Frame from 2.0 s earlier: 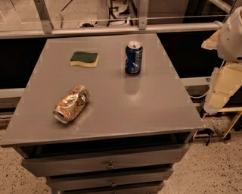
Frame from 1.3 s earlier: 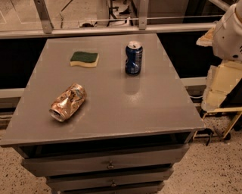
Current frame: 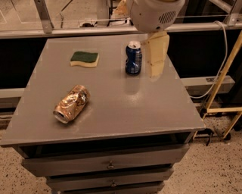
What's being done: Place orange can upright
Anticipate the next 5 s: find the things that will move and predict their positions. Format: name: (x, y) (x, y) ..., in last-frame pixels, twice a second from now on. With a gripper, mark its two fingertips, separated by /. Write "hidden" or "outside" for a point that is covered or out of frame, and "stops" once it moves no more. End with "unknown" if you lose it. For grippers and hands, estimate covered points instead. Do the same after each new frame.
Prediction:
robot gripper: (153, 80)/(113, 14) (144, 83)/(101, 26) (135, 87)/(89, 39) (126, 91)/(77, 51) (117, 94)/(67, 61) (111, 102)/(59, 73) (105, 110)/(50, 83) (100, 114)/(45, 89) (96, 117)/(41, 93) (93, 119)/(39, 94) (91, 120)/(38, 95)

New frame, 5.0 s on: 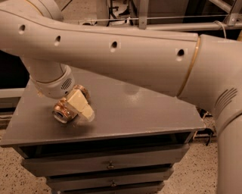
orange can: (71, 104) (71, 104) (71, 104) (71, 104) (71, 103) (73, 99) (76, 86) (77, 78) (78, 77) (73, 73) (70, 67)
robot gripper: (91, 120)/(38, 95) (90, 122)/(38, 97) (85, 122)/(41, 100) (78, 122)/(47, 104) (73, 120)/(50, 107) (74, 116)/(51, 102) (78, 104)/(53, 88) (79, 94)/(56, 78) (79, 92)/(57, 76) (71, 88)/(52, 71) (66, 81)/(49, 64)

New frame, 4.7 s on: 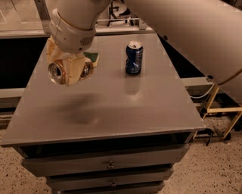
orange can: (70, 70) (69, 66) (71, 63) (71, 65) (71, 66) (71, 68) (71, 69) (72, 71) (73, 73) (74, 77) (76, 80)
robot gripper: (68, 85)/(50, 68) (65, 79)/(49, 62) (64, 76)/(50, 58) (62, 76)/(51, 58) (60, 76)/(52, 58) (58, 77)/(52, 58) (57, 76)/(54, 57) (57, 75)/(58, 56) (58, 75)/(62, 56) (60, 78)/(65, 59) (61, 81)/(68, 62)

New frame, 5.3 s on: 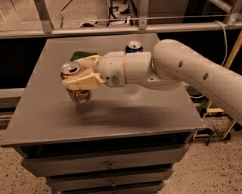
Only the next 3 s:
orange can: (76, 82) (79, 88) (81, 92) (80, 91) stops
robot gripper: (62, 83)/(70, 64) (66, 89)/(73, 69) (68, 93)/(76, 74) (68, 91)/(75, 72) (70, 98)/(82, 63) (76, 101)/(91, 50) (87, 88)/(97, 33)

